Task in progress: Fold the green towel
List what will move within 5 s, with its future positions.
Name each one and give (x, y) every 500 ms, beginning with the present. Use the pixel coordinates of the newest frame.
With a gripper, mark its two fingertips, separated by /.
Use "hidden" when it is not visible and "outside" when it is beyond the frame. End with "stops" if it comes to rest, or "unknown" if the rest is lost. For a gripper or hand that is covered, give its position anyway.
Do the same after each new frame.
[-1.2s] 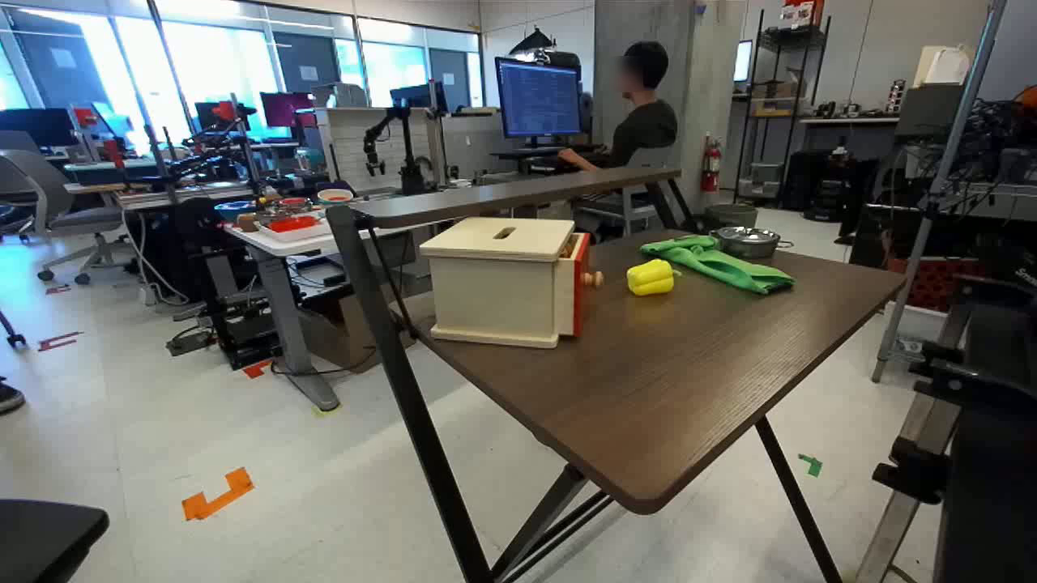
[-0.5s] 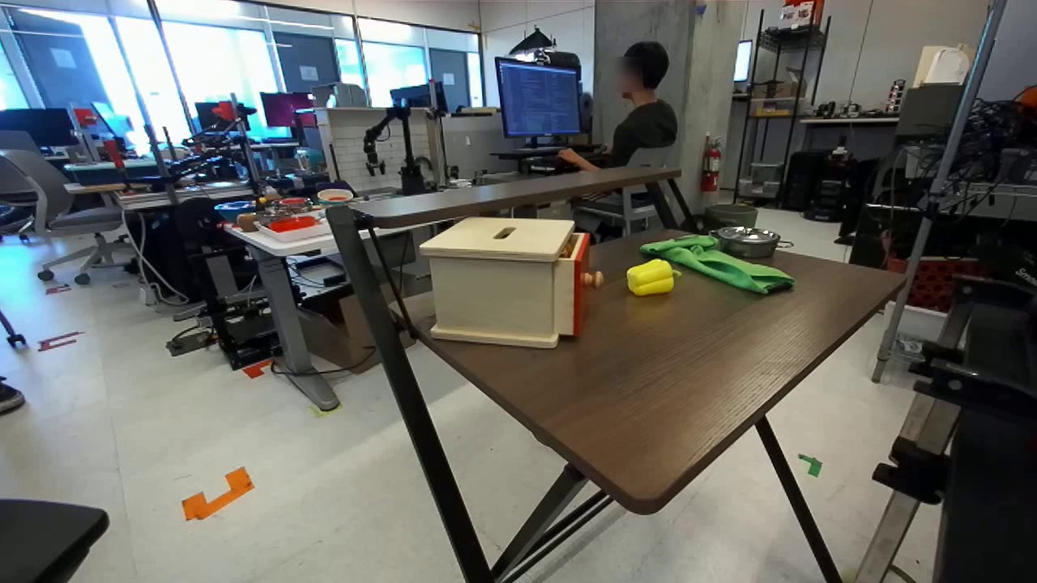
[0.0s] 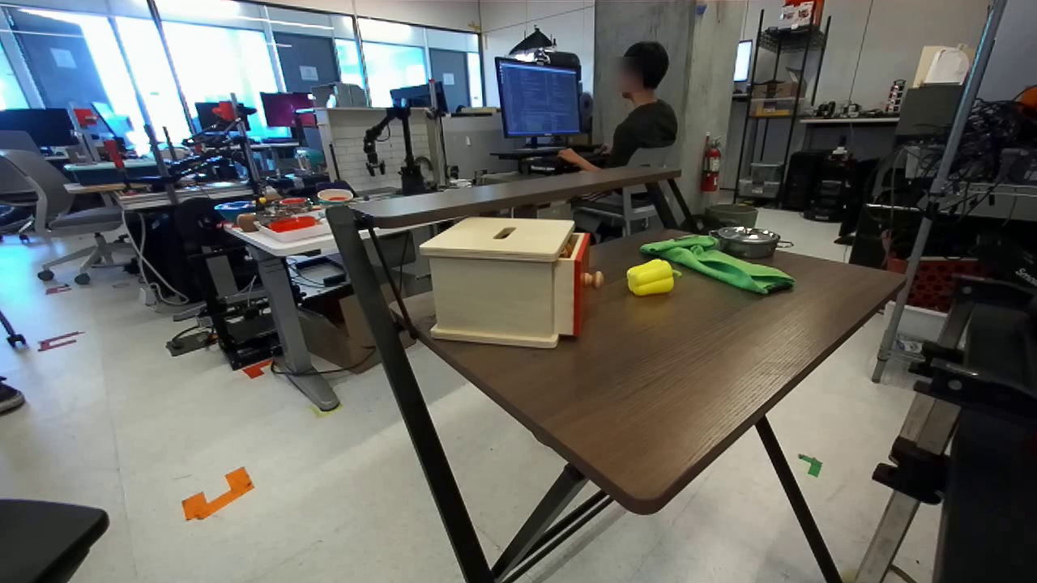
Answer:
gripper: outside outside (880, 75)/(933, 71) (851, 172)/(901, 178) (814, 237)/(856, 252) (790, 262)/(826, 285) (756, 261)/(783, 287) (754, 269)/(778, 296) (758, 273)/(782, 300) (769, 278)/(793, 305) (773, 292)/(789, 311)

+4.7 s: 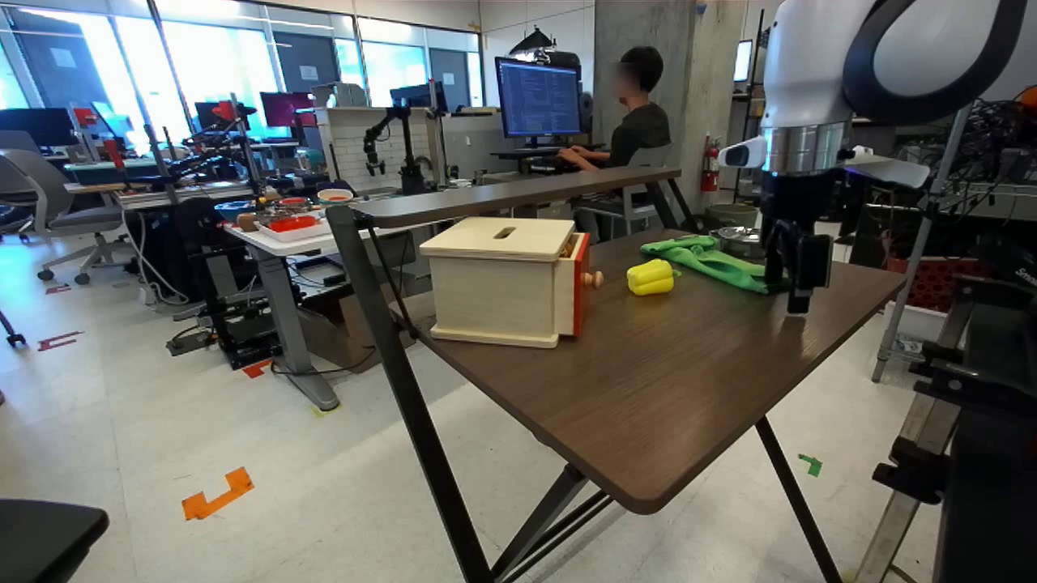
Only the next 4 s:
green towel: (719, 264) (723, 271) (726, 279) (720, 268) (734, 255) (742, 254) (739, 259) (734, 266) (727, 268)
gripper: (772, 283)/(796, 311) (774, 296)/(785, 310) (766, 316)/(770, 319) (739, 276)/(739, 276) (754, 217)/(754, 217) (781, 239)/(781, 239) (762, 247)/(762, 247) (747, 256)/(747, 256) (737, 257)/(740, 266)

